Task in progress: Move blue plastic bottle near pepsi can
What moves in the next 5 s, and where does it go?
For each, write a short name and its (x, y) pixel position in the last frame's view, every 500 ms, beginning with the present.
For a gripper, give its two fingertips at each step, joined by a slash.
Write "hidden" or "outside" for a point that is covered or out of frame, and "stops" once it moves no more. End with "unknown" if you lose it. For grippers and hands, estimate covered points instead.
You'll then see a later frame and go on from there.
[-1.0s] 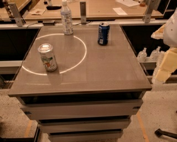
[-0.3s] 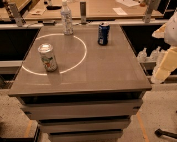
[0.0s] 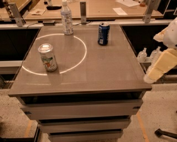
robot gripper with yellow fingers: (147, 80)/(155, 38) (133, 76)/(154, 43) (123, 78)/(150, 53) (119, 67)/(147, 49) (119, 49)/(144, 37) (117, 33)/(137, 25) (109, 28)/(128, 18) (101, 23)/(119, 12) (92, 22)/(112, 11) (81, 22)/(101, 11) (71, 21)/(92, 10)

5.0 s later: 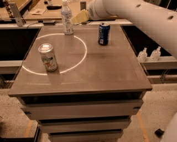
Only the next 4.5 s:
clear plastic bottle with bluish label: (67, 18) (67, 18) (67, 18) (67, 18) (67, 18) (67, 18) (65, 18) (58, 20) (48, 27) (50, 24)
robot gripper with yellow fingers: (71, 21)/(92, 10) (60, 21)/(80, 10) (51, 24)/(71, 12) (49, 25)/(68, 13) (50, 24)/(69, 13) (50, 24)/(68, 13) (47, 25)/(66, 14) (48, 23)/(65, 14) (54, 18)/(69, 13) (58, 15)/(73, 11)

